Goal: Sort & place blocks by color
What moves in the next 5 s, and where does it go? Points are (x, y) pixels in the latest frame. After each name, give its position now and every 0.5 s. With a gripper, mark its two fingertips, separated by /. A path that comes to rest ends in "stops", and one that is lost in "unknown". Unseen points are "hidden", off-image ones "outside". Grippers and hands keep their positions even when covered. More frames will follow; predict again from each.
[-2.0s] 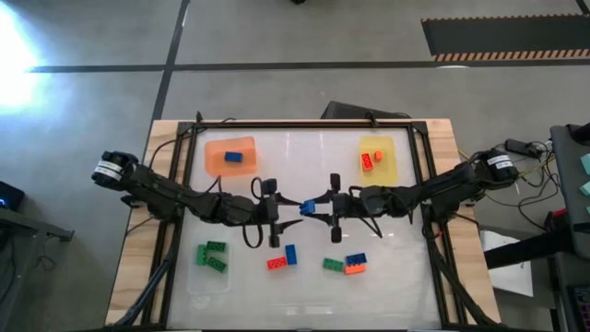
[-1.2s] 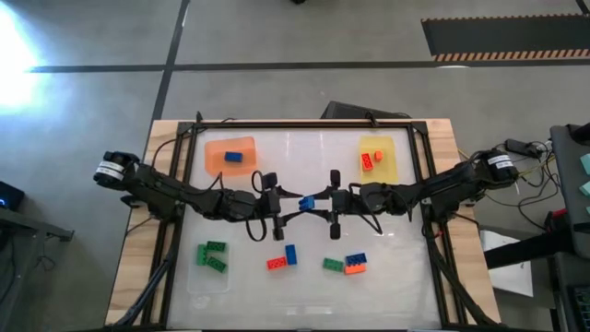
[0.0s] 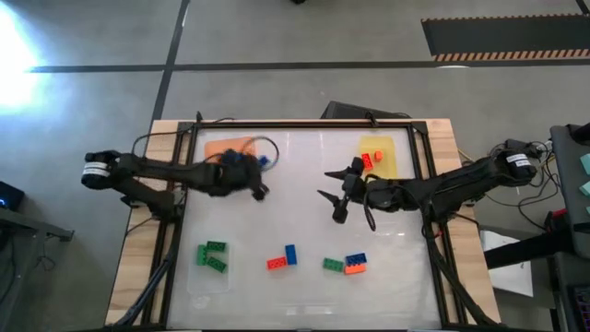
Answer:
blue toy brick: (263, 162) hidden hidden hidden (218, 163) stops
orange-red toy brick: (355, 269) (355, 269) (355, 269) (355, 269) (355, 269) (355, 269) hidden hidden (359, 305) (355, 308) (353, 310)
robot's left gripper: (256, 166)/(261, 171) (217, 155)/(224, 158) (215, 155)/(227, 162) (240, 164)/(250, 173) (266, 172)/(273, 186) stops
robot's right gripper: (318, 190)/(324, 175) (318, 191)/(324, 178) (318, 192)/(324, 178) (322, 213)/(325, 201) (338, 227)/(340, 213) (357, 265)/(356, 250) (363, 277)/(362, 266) (361, 272)/(361, 267) (361, 269)/(361, 269) (363, 300)/(364, 293) (358, 313)/(366, 297)

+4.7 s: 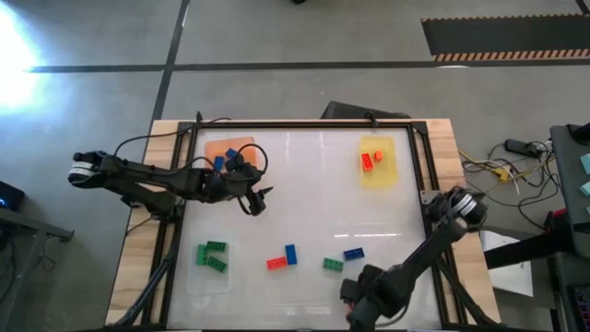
orange-red toy brick: (353, 310) (353, 310) (354, 309) hidden hidden (380, 170) (380, 177) stops
robot's left gripper: (265, 173)/(272, 187) (265, 172)/(272, 186) (266, 169)/(272, 184) (258, 165)/(265, 180) (255, 166)/(262, 180) (255, 166)/(262, 180) (256, 166)/(263, 181) (258, 168)/(265, 182) (268, 176)/(275, 191) (277, 186)/(282, 202) (283, 192)/(288, 208)
robot's right gripper: (359, 312)/(362, 298) (358, 312)/(366, 297) (358, 306)/(361, 299) (351, 236)/(356, 230) (362, 165)/(368, 160) (377, 167)/(384, 163) (371, 168)/(382, 161) (351, 201)/(356, 191) (356, 249)/(355, 236) (362, 259)/(359, 245) (357, 260)/(355, 247)

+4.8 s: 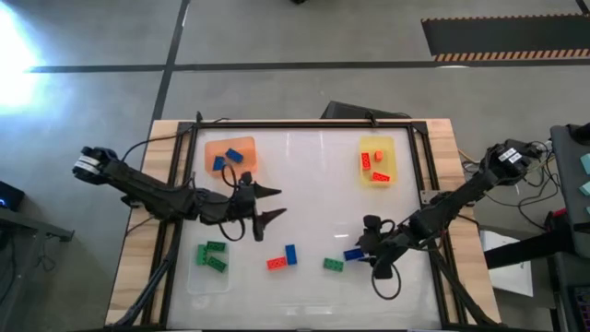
blue toy brick: (354, 254) (354, 254) (352, 251) (347, 242) (325, 226) (318, 214) (315, 213) (314, 212) (302, 196) hidden hidden
robot's left gripper: (281, 191)/(286, 207) (283, 192)/(288, 208) (283, 192)/(288, 208) (283, 192)/(288, 208) (290, 195)/(294, 211) (307, 207)/(310, 225) (316, 201)/(320, 219) (317, 206)/(319, 215) (306, 190)/(310, 198) (247, 154)/(253, 159) (233, 147)/(237, 152)
robot's right gripper: (359, 261)/(356, 247) (357, 260)/(355, 247) (354, 261)/(352, 251) (350, 251)/(349, 244) (324, 233)/(322, 225) (316, 217)/(314, 209) (313, 219)/(312, 211) (312, 220)/(311, 210) (310, 210)/(312, 194) (326, 188)/(331, 174) (332, 184)/(337, 170)

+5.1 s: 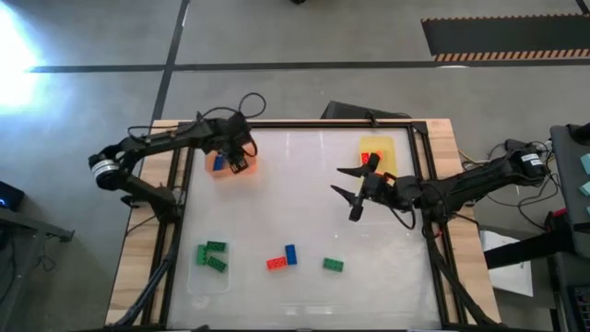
orange-red toy brick: (277, 263) (277, 263) (277, 263) (277, 263) (277, 263) (277, 263) (277, 263) (277, 264) (277, 261) (300, 239) (306, 228)
robot's left gripper: (235, 147)/(238, 153) (234, 150)/(236, 159) (236, 151)/(240, 159) (267, 190)/(270, 200) (273, 240)/(275, 250) (274, 259)/(275, 273) (276, 253)/(279, 272) (275, 255)/(278, 271) (274, 258)/(275, 266) (299, 229)/(300, 238) (306, 222)/(308, 232)
robot's right gripper: (332, 184)/(337, 170) (331, 185)/(336, 171) (331, 186)/(336, 172) (331, 186)/(336, 172) (331, 186)/(336, 172) (331, 186)/(336, 172) (331, 187)/(336, 173) (331, 187)/(336, 173) (331, 188)/(336, 174) (325, 215)/(324, 199) (319, 233)/(314, 217)

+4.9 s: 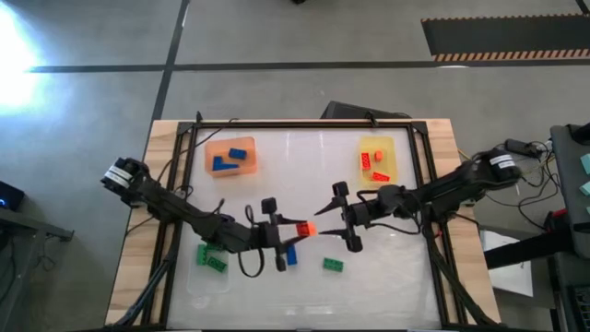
orange-red toy brick: (306, 230) (307, 223) (315, 225) (319, 211) (322, 197) (325, 183) hidden hidden hidden (381, 154) (381, 154)
robot's left gripper: (307, 223)/(309, 233) (308, 218)/(310, 228) (317, 220)/(319, 230) (318, 220)/(320, 230) (316, 216)/(320, 232) (299, 207)/(304, 223) (298, 207)/(303, 223) (297, 207)/(303, 223) (295, 209)/(300, 225) (287, 247)/(282, 262) (294, 251)/(284, 264)
robot's right gripper: (319, 231)/(315, 214) (317, 233)/(312, 216) (316, 233)/(312, 216) (315, 229)/(313, 220) (313, 226)/(311, 218) (318, 187)/(320, 180) (366, 148)/(372, 145) (365, 150)/(374, 146) (354, 159)/(362, 154) (344, 189)/(349, 182) (342, 195)/(347, 187)

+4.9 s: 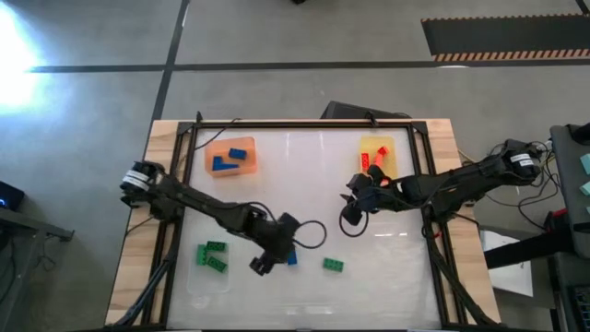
robot's left gripper: (291, 250)/(282, 262) (296, 253)/(286, 263) (299, 252)/(288, 262) (297, 258)/(290, 265) (297, 248)/(292, 255) (283, 232)/(282, 241) (252, 184)/(254, 193) (224, 152)/(229, 158) (217, 150)/(223, 156) (218, 150)/(224, 156) (220, 150)/(229, 159)

